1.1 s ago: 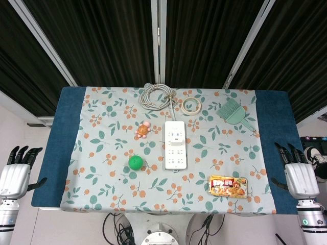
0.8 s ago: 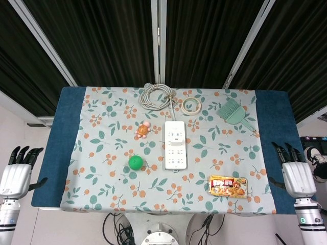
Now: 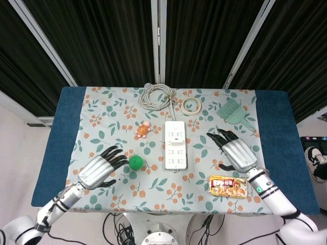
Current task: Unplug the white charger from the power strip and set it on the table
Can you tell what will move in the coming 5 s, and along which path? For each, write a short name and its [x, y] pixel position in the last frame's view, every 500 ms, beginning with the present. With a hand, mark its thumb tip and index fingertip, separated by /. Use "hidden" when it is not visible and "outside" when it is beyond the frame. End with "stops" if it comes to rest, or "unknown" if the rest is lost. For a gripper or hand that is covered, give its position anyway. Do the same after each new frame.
white charger: [176, 140] [176, 140] [176, 140] [176, 140] hidden hidden hidden [179, 139] [181, 139] stops
left hand: [116, 181]/[129, 162] [154, 188]/[172, 174] [164, 182]/[181, 168] [167, 181]/[184, 167] [167, 180]/[183, 167] [167, 179]/[183, 165] [166, 178]/[183, 164] [166, 177]/[182, 163] [165, 177]/[181, 161] stops
right hand: [219, 165]/[207, 133] [188, 157]/[171, 129] [183, 153]/[166, 127] [179, 151]/[164, 130] [177, 149]/[165, 134] [176, 147]/[167, 135] [178, 146]/[170, 137] [180, 146]/[174, 138] [182, 146]/[176, 138] [183, 146]/[177, 138] [184, 146]/[179, 137]

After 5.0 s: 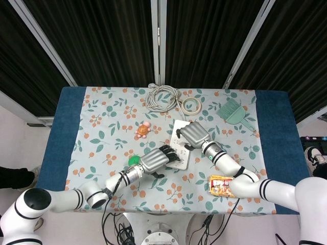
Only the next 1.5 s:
white charger: [183, 140] [183, 135] [201, 145] [209, 145]
left hand: [164, 176]/[180, 160] [164, 175]/[180, 159] [138, 158]/[149, 137] [95, 151]/[98, 126]
right hand: [184, 146]/[179, 138] [183, 141]/[178, 132] [200, 151]/[195, 142] [215, 155]/[208, 131]

